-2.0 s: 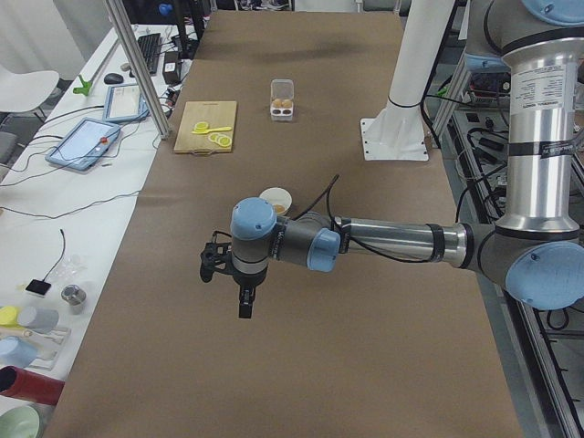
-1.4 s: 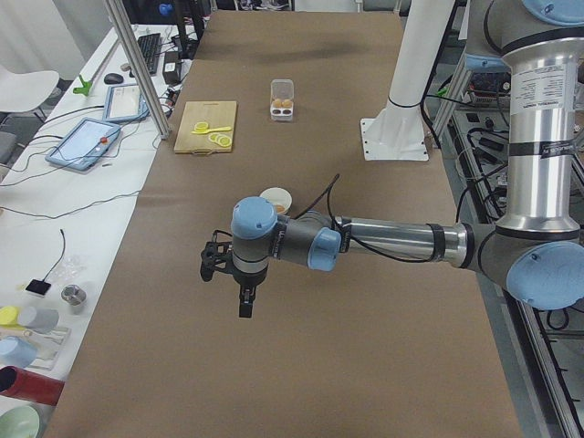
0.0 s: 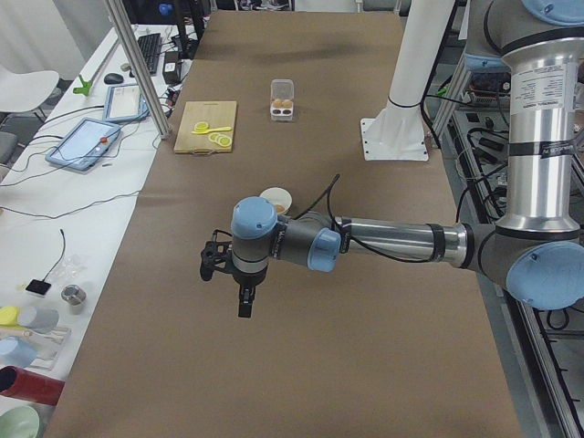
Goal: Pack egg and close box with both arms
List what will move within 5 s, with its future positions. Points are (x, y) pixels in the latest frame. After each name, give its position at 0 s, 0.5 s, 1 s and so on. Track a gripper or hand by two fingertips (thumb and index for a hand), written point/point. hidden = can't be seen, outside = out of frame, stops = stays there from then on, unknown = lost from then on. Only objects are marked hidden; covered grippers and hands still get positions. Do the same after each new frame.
robot's left gripper: (245, 313)/(250, 281) (247, 317)/(251, 285) (241, 311)/(245, 280) (227, 290)/(233, 260) (233, 239)/(237, 212) (249, 203)/(250, 180) (264, 197)/(264, 178) (270, 202)/(270, 186) (272, 206)/(272, 190) (275, 207)/(275, 192) (276, 209)/(276, 195)

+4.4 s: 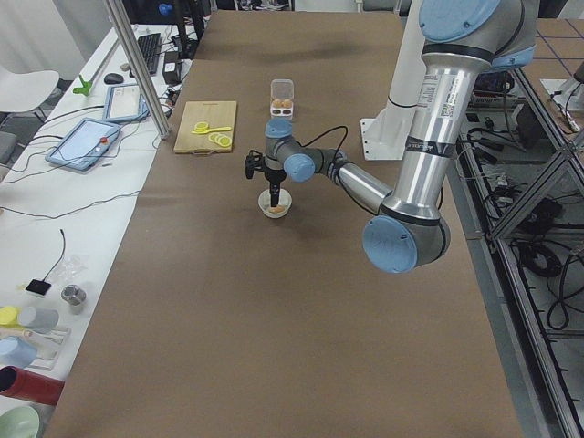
brown egg: (276, 209) (278, 207) (280, 205) (282, 203) (282, 202) (283, 202) (283, 201) (283, 201) (283, 200) (278, 186) (269, 163)
robot's left gripper: (274, 207)/(274, 192) (275, 209)/(276, 194) (276, 210)/(276, 196) (276, 211)/(276, 196) (276, 210)/(277, 196) (278, 210)/(278, 196) (279, 209)/(279, 197) (278, 208)/(279, 197) (278, 208)/(279, 198) (279, 205)/(279, 196) (275, 191)/(275, 182)

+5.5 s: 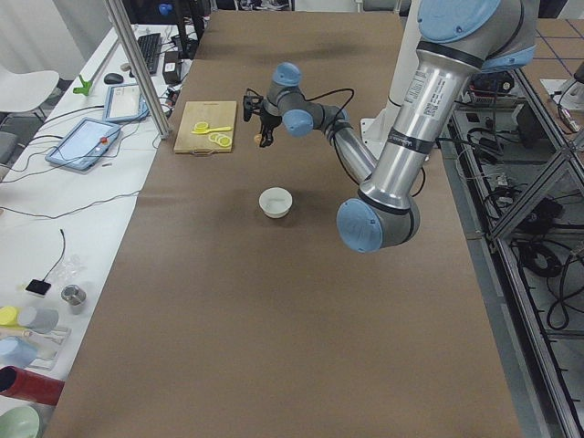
brown egg: (260, 139) (264, 124) (268, 109) (271, 101) (274, 102) (277, 104) (285, 107) (287, 110) (287, 110) hidden hidden
robot's left gripper: (262, 148)/(262, 138) (269, 120)/(269, 110) (271, 111)/(272, 101) (272, 106)/(273, 97) (279, 109)/(279, 100) (281, 110)/(281, 101) (283, 114)/(284, 97) (280, 105)/(282, 87) (268, 116)/(271, 97) (248, 119)/(250, 98) (238, 126)/(240, 105)
robot's right gripper: (285, 2)/outside (284, 3)/outside (284, 5)/outside (283, 6)/outside (282, 6)/(284, 0) (282, 6)/(284, 0) (281, 6)/(284, 0) (279, 5)/outside (278, 9)/(280, 5) (283, 20)/(285, 17) (285, 44)/(286, 41)

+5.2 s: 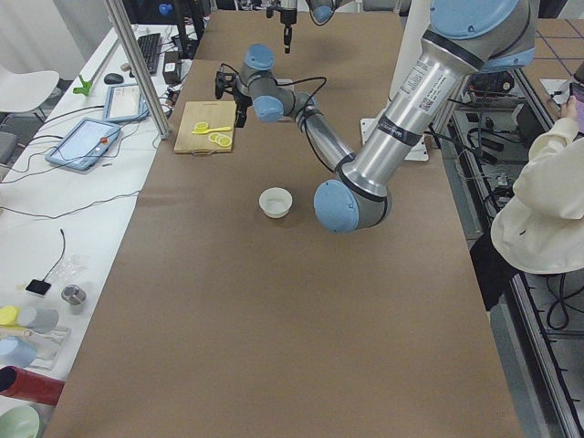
hand on the left: (573, 97)/(565, 103) (533, 85)/(528, 92) (523, 84)/(516, 90) (516, 84)/(507, 89) (522, 85)/(509, 89) (554, 87)/(533, 89) (548, 97)/(528, 99) (541, 106)/(522, 108) outside outside outside
hand on the right: outside (539, 74)/(535, 78) (526, 74)/(524, 78) (510, 73)/(511, 79) (508, 71)/(508, 78) (534, 63)/(525, 74) (531, 77)/(525, 87) (527, 89)/(524, 99) outside outside outside
robot's left gripper: (237, 127)/(238, 106) (236, 128)/(237, 107) (235, 128)/(236, 107) (233, 130)/(234, 109) (231, 132)/(232, 110) (233, 147)/(234, 125) (226, 189)/(232, 168) (218, 229)/(229, 206) (220, 270)/(232, 244) (237, 302)/(248, 274) (243, 314)/(252, 284)
robot's right gripper: (287, 54)/(287, 53) (287, 70)/(287, 70) (285, 80)/(285, 80) (279, 90)/(279, 90) (275, 95)/(275, 95) (267, 82)/(268, 82) (260, 48)/(264, 44) (269, 26)/(269, 18) (282, 16)/(281, 8) (291, 9)/(290, 2) (288, 5)/outside

